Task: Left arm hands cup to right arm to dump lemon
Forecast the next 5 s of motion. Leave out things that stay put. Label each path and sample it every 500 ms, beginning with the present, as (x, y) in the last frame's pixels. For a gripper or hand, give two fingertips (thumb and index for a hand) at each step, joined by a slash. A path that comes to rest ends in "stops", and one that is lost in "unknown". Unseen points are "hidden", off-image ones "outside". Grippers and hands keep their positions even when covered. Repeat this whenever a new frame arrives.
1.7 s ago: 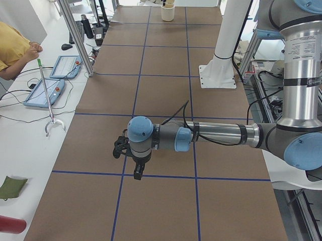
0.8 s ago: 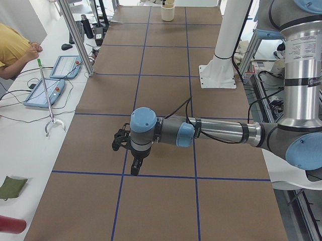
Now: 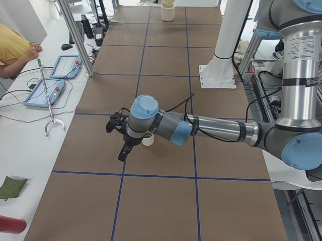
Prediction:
white cup: (147, 137) (147, 137) (147, 137) (147, 137) (147, 137) (145, 129) (143, 122) (137, 106) (132, 85) (131, 67) (132, 57)
robot's left gripper: (122, 158)/(132, 143) (126, 150)/(135, 136) (137, 142)/(141, 128) (142, 141)/(145, 128) (143, 142)/(145, 135) (144, 138)/(144, 137) (143, 127)/(143, 127) (136, 108)/(136, 108) (131, 81)/(131, 81) (132, 63)/(132, 62) (134, 57)/(134, 56)
robot's right gripper: (157, 4)/outside (158, 5)/(153, 4) (156, 15)/(152, 13) (155, 23)/(151, 20) (155, 23)/(151, 20) (155, 23)/(151, 20) (153, 23)/(147, 20) (147, 30)/(140, 26) (145, 43)/(137, 36) (140, 51)/(134, 42) (144, 55)/(137, 47)

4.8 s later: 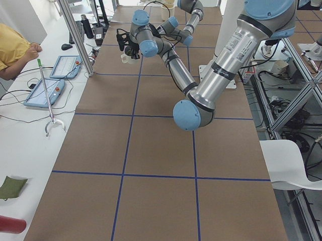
white cup: (130, 57) (134, 57) (138, 56) (141, 56) (143, 55) (144, 54) (145, 53) (145, 52) (144, 52) (144, 50) (143, 39)
robot's left gripper: (133, 58)/(133, 58) (136, 57)/(135, 56) (140, 58)/(140, 57) (143, 57)/(143, 57) (145, 57)/(145, 56) (147, 54)/(147, 54) (148, 54)/(148, 54) (148, 54)/(148, 54) (148, 55)/(148, 52) (141, 62)/(140, 50) (130, 82)/(133, 70)
robot's right gripper: (141, 54)/(135, 45) (146, 57)/(140, 48) (147, 57)/(141, 49) (148, 58)/(142, 49) (148, 58)/(142, 49) (148, 58)/(142, 49) (148, 58)/(142, 49) (148, 58)/(142, 49) (148, 58)/(142, 50) (146, 56)/(140, 48) (142, 50)/(138, 43)

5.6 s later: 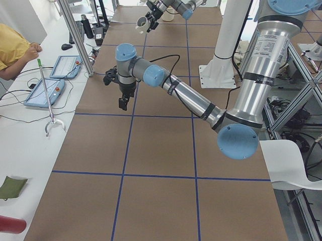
white cup: (142, 25) (150, 16) (158, 8) (164, 3) (168, 2) stops
human hand on the left: (36, 49)/(39, 54) (36, 49)/(39, 54) (36, 49)/(39, 54) (36, 49)/(39, 54) (36, 49)/(39, 54) (36, 49)/(39, 54) (36, 49)/(39, 54) (36, 49)/(39, 54) (36, 49)/(39, 54) (30, 44)/(33, 47) (19, 35)/(22, 35)
robot's right gripper: (147, 32)/(143, 26) (157, 22)/(154, 18) (163, 14)/(161, 12) (168, 4)/(167, 6) outside/(171, 4) outside/(170, 3) outside outside outside stops

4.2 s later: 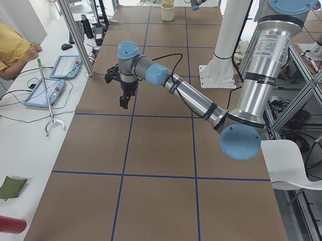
white cup: (169, 1) (169, 1) (169, 1) (169, 1) (169, 1) (169, 1) (168, 1) (164, 1) (154, 3) (137, 10) (133, 24)
human hand on the left: (36, 49)/(39, 54) (25, 40)/(28, 42) (14, 31)/(18, 30) (3, 22)/(7, 19) outside outside outside outside outside outside outside
robot's left gripper: (126, 108)/(133, 96) (126, 108)/(133, 96) (126, 108)/(133, 96) (126, 108)/(133, 96) (126, 109)/(133, 97) (127, 109)/(134, 97) (128, 109)/(135, 97) (128, 109)/(135, 96) (128, 109)/(135, 97) (128, 109)/(134, 97) (126, 102)/(130, 89)
robot's right gripper: outside outside outside outside outside outside/(172, 1) (171, 2)/outside (163, 0)/outside outside (137, 14)/(134, 10) (136, 34)/(133, 28)

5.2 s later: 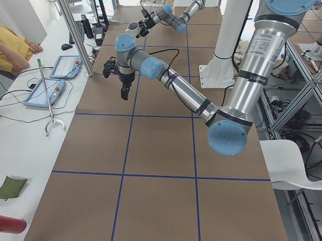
white cup: (133, 30) hidden hidden hidden (135, 54) stops
robot's left gripper: (126, 96)/(129, 84) (126, 80)/(127, 68) (125, 67)/(124, 55) (128, 62)/(126, 50) (133, 61)/(132, 51) (136, 60)/(135, 53) (137, 59)/(137, 55) stops
robot's right gripper: (136, 41)/(134, 34) (134, 53)/(132, 45) (133, 59)/(132, 50) (135, 60)/(134, 52) (136, 61)/(134, 51) (137, 61)/(135, 52) (137, 61)/(135, 52) (137, 61)/(135, 52) (137, 61)/(135, 52) (138, 61)/(136, 51) (139, 59)/(137, 49)

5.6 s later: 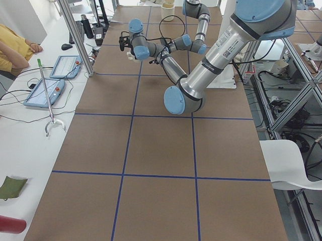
white cup: (136, 55) (135, 55) (135, 56) (132, 59) (130, 65) (131, 87) (132, 109) (134, 125) (140, 126) (146, 128) (149, 129)
robot's left gripper: (137, 58)/(137, 57) (136, 58)/(136, 57) (136, 58)/(136, 58) (134, 60)/(134, 59) (130, 66)/(130, 66) (124, 86)/(124, 85) (126, 113)/(126, 113) (133, 128)/(134, 127) (146, 134)/(146, 134) (148, 133)/(148, 133) (148, 129)/(148, 129)
robot's right gripper: (149, 62)/(146, 53) (153, 56)/(149, 48) (148, 49)/(144, 42) (138, 44)/(134, 37) (135, 36)/(133, 30) (134, 23)/(134, 18) (137, 14)/(136, 9) (140, 9)/(138, 5) (142, 10)/(140, 6) stops

